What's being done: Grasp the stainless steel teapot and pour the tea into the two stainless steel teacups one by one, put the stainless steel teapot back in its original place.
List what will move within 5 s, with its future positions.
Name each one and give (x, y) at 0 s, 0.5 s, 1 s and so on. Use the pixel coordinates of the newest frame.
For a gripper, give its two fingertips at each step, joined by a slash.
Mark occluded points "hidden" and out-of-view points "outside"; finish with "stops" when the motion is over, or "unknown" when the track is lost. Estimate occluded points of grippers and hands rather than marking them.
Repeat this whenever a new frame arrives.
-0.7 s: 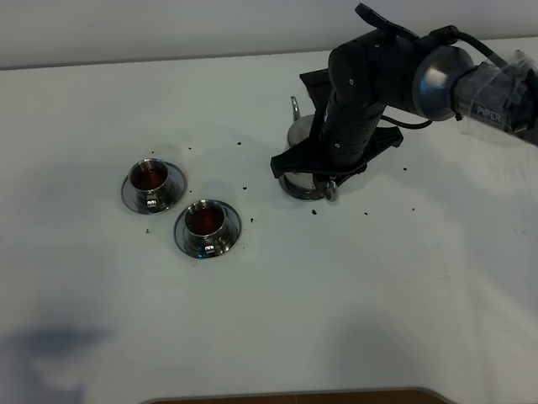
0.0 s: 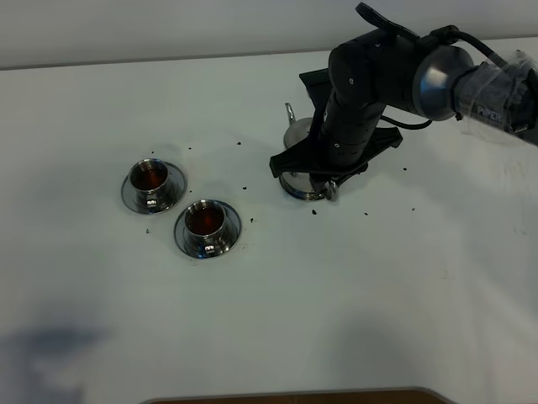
black robot gripper: (318, 189)/(339, 184) (376, 225)/(402, 218) (435, 260)/(466, 252) outside outside outside outside outside outside outside outside

